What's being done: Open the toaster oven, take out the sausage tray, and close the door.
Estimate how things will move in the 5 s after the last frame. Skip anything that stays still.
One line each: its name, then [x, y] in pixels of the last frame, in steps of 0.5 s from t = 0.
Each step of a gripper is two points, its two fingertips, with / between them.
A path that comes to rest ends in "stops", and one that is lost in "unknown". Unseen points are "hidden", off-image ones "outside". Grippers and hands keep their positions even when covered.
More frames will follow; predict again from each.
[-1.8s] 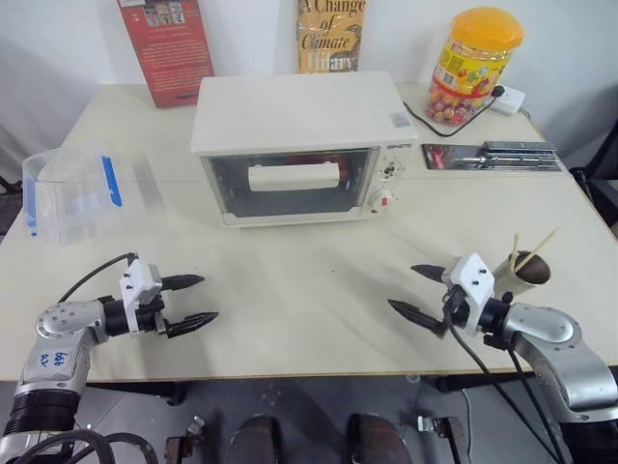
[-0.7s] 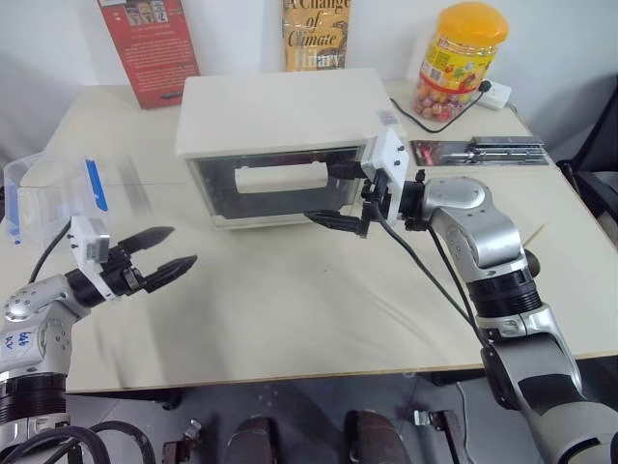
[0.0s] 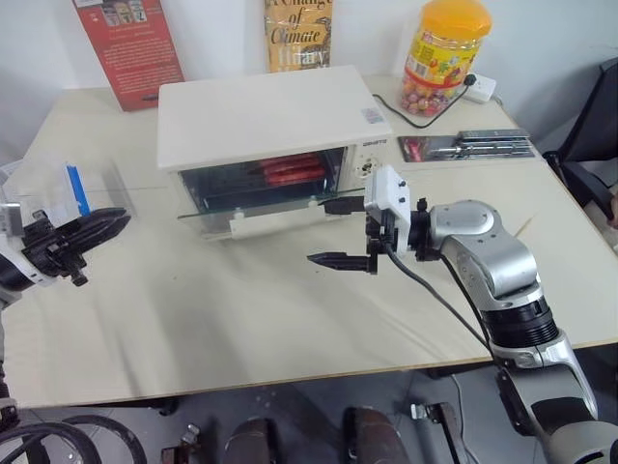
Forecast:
glass oven door with white handle: [265, 213] [270, 225] [276, 238] [278, 245] [281, 240] [293, 247] [301, 267] [295, 268] [286, 269] stops
metal tray with red sausages: [260, 162] [266, 166] [271, 169] [273, 169] [276, 166] [278, 166] [287, 164] [280, 165] [270, 167] stops
white toaster oven: [270, 149] [276, 151] [281, 153] [284, 153] [288, 152] [291, 151] [299, 151] [294, 152] [283, 152] stops
left gripper: [127, 210]/[131, 217] [162, 214]/[165, 220] [197, 219]/[200, 224] [230, 218]/[231, 222] [232, 219]/[233, 223] [242, 233]/[243, 238] [255, 263]/[256, 267] [248, 250]/[250, 258] [210, 221]/[235, 246] [203, 212]/[228, 236] [202, 207]/[227, 231]
right gripper: [318, 204]/[307, 257] [322, 218]/[308, 271] [326, 233]/[308, 284] [324, 248]/[303, 297] [325, 243]/[304, 293] [364, 301]/[362, 349] [350, 229]/[337, 281] [299, 202]/[283, 236] [287, 181]/[279, 204] [288, 176]/[280, 198] [287, 178]/[283, 190]

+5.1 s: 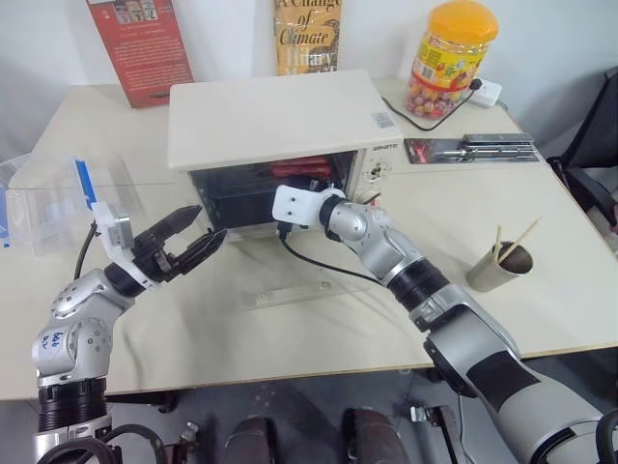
metal tray with red sausages: [272, 165] [272, 166] [272, 175] [272, 189] [275, 203] [278, 218] [283, 239] [281, 256] [273, 260] [272, 266] [271, 271]
left gripper: [202, 206]/[227, 230] [203, 202]/[227, 225] [206, 193]/[230, 217] [203, 192]/[225, 215] [193, 202]/[214, 222] [183, 212]/[203, 229] [183, 234]/[201, 244] [210, 259]/[213, 261] [224, 252]/[220, 260] [235, 267]/[231, 272] [241, 270]/[237, 275]
right gripper: [287, 179]/[284, 188] [286, 184]/[285, 188] [288, 192]/[287, 196] [291, 206]/[291, 211] [295, 222]/[296, 228] [298, 238]/[301, 245] [305, 257]/[309, 264] [307, 272]/[312, 279] [302, 274]/[308, 281] [300, 278]/[306, 287] [299, 270]/[308, 307]

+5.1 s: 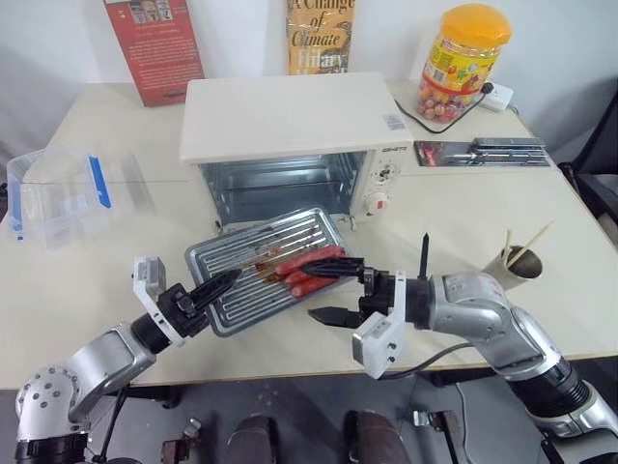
glass oven door with white handle: [295, 270] [301, 270] [302, 268] [297, 267] [293, 265] [290, 247] [284, 191] [292, 194] [288, 193] [301, 192] [297, 192]
metal tray with red sausages: [270, 272] [243, 276] [191, 289] [146, 305] [99, 313] [95, 315] [124, 320] [192, 321] [266, 300] [305, 290] [305, 295]
white toaster oven: [294, 151] [301, 153] [303, 154] [299, 156] [295, 156] [292, 154] [294, 154] [301, 154] [298, 153] [312, 153] [308, 153]
left gripper: [241, 271]/[238, 276] [219, 283]/[216, 288] [172, 301]/[170, 306] [130, 322]/[130, 328] [87, 336]/[88, 342] [80, 338]/[81, 344] [108, 337]/[108, 343] [172, 329]/[170, 334] [237, 299]/[233, 304] [274, 282]/[270, 286] [274, 279]/[266, 287]
right gripper: [299, 268]/[308, 311] [345, 274]/[349, 327] [358, 284]/[360, 313] [364, 287]/[364, 300] [362, 283]/[362, 287] [348, 254]/[349, 257] [343, 188]/[344, 191] [354, 226]/[355, 234] [384, 262]/[387, 310] [397, 254]/[393, 302] [398, 251]/[393, 298]

